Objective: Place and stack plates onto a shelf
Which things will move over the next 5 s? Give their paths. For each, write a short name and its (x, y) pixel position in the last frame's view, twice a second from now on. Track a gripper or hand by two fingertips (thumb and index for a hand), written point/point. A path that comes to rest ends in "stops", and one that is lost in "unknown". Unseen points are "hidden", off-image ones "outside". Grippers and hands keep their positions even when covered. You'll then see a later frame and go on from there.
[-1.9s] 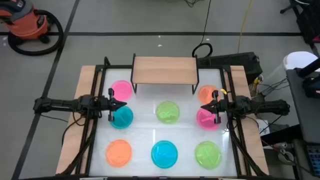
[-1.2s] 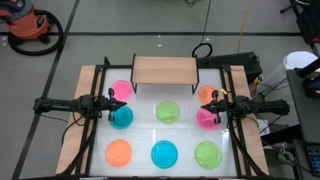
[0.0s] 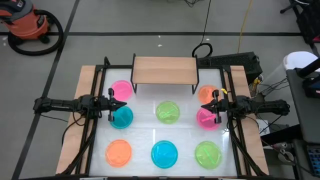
orange plastic plate: (208, 95) (208, 95) (208, 95) (208, 95) (208, 95) (208, 95) (208, 95) (208, 93) (207, 92) (207, 88) (210, 80)
robot's right gripper: (200, 107)/(200, 107) (204, 103)/(204, 103) (200, 96)/(200, 96) (199, 96)/(200, 95) (198, 100)/(202, 96) (200, 102)/(203, 98) (201, 101)/(203, 98) (202, 100)/(202, 99) (200, 98)/(200, 98) (203, 94)/(203, 94) (207, 86)/(207, 86)

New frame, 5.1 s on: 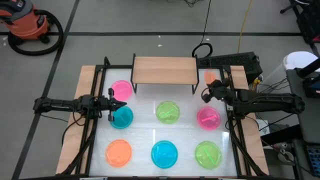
orange plastic plate: (211, 78) (197, 67) (183, 71) (180, 71) stops
robot's right gripper: (207, 84)/(207, 84) (193, 76)/(193, 76) (180, 80)/(180, 80) (178, 80)/(178, 80) (176, 79)/(176, 79) (176, 81)/(177, 78) (176, 82)/(177, 79) (181, 90)/(182, 86) (182, 99)/(182, 96) (186, 106)/(186, 102) (192, 111)/(192, 107)

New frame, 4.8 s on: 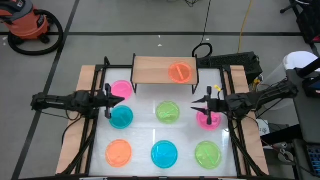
blue plastic plate: (165, 154) (165, 154) (165, 154) (165, 154) (165, 154) (166, 153) (167, 153) (168, 150) (171, 135) (172, 94) (173, 70)
second orange plastic plate: (118, 153) (118, 153) (118, 153) (119, 155) (121, 159) (123, 161) stops
robot's left gripper: (126, 99)/(126, 99) (143, 124)/(143, 124) (154, 149)/(151, 152) (154, 153)/(150, 156) (156, 152)/(152, 155) (155, 153)/(153, 153) (156, 153)/(155, 154) (156, 153)/(156, 153) (158, 144)/(158, 144) (165, 97)/(165, 97) (166, 78)/(166, 78)
robot's right gripper: (191, 107)/(191, 103) (196, 111)/(196, 107) (200, 105)/(200, 101) (200, 105)/(200, 101) (199, 106)/(199, 102) (199, 106)/(199, 102) (199, 106)/(199, 102) (199, 106)/(199, 102) (199, 105)/(200, 101) (200, 104)/(201, 100) (202, 102)/(202, 98)

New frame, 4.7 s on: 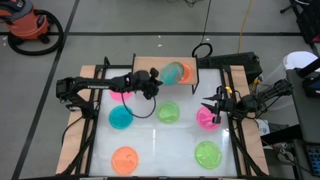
blue plastic plate: (171, 73) (174, 68) (176, 63) stops
human hand: outside outside outside outside outside outside (166, 174)/(149, 172) (165, 179)/(150, 175) (160, 179)/(151, 176) (165, 174)/(147, 172) (158, 179)/(151, 178)
robot's left gripper: (162, 83)/(162, 83) (171, 77)/(171, 77) (172, 71)/(172, 73) (174, 71)/(173, 75) (173, 53)/(173, 58) (175, 58)/(175, 62) (177, 66)/(176, 70) (178, 70)/(177, 74) (180, 66)/(179, 70) (176, 64)/(176, 69) (179, 72)/(178, 77)

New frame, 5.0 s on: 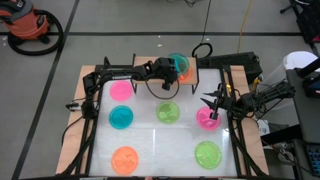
blue plastic plate: (178, 64) (178, 65) (178, 66) (178, 68) (179, 71) stops
pink plastic plate: (209, 118) (209, 118) (209, 118) (209, 118) (209, 118) (209, 118) (209, 118) (209, 118) (207, 116) (206, 114) (205, 111)
robot's left gripper: (179, 72)/(178, 77) (177, 61)/(177, 66) (175, 67)/(175, 72) (174, 71)/(174, 75) (179, 70)/(178, 75) (164, 61)/(165, 67) (149, 92)/(149, 96) (146, 98)/(146, 102) stops
robot's right gripper: (200, 98)/(202, 94) (200, 98)/(202, 94) (200, 98)/(201, 94) (200, 98)/(201, 94) (200, 99)/(201, 95) (198, 97)/(200, 93) (194, 108)/(195, 105) (200, 125)/(200, 122) (203, 128)/(203, 125) (204, 126)/(205, 122) (205, 123)/(205, 123)

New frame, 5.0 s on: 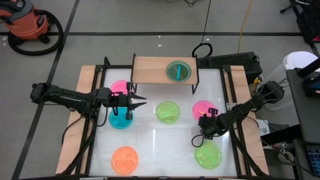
pink plastic plate: (205, 111) (196, 108) (187, 105) (180, 97) (179, 73) stops
robot's left gripper: (147, 99)/(147, 103) (147, 99)/(147, 103) (147, 98)/(147, 102) (147, 98)/(147, 102) (147, 98)/(147, 102) (147, 98)/(147, 102) (147, 98)/(147, 102) (137, 93)/(138, 96) (125, 98)/(127, 101) (131, 110)/(132, 113) (133, 135)/(132, 138)
robot's right gripper: (205, 123)/(205, 123) (203, 126)/(203, 126) (193, 124)/(193, 124) (183, 105)/(183, 105) (180, 80)/(180, 80) (177, 80)/(177, 80) (176, 81)/(177, 77) (181, 88)/(182, 83) (185, 102)/(185, 97) stops

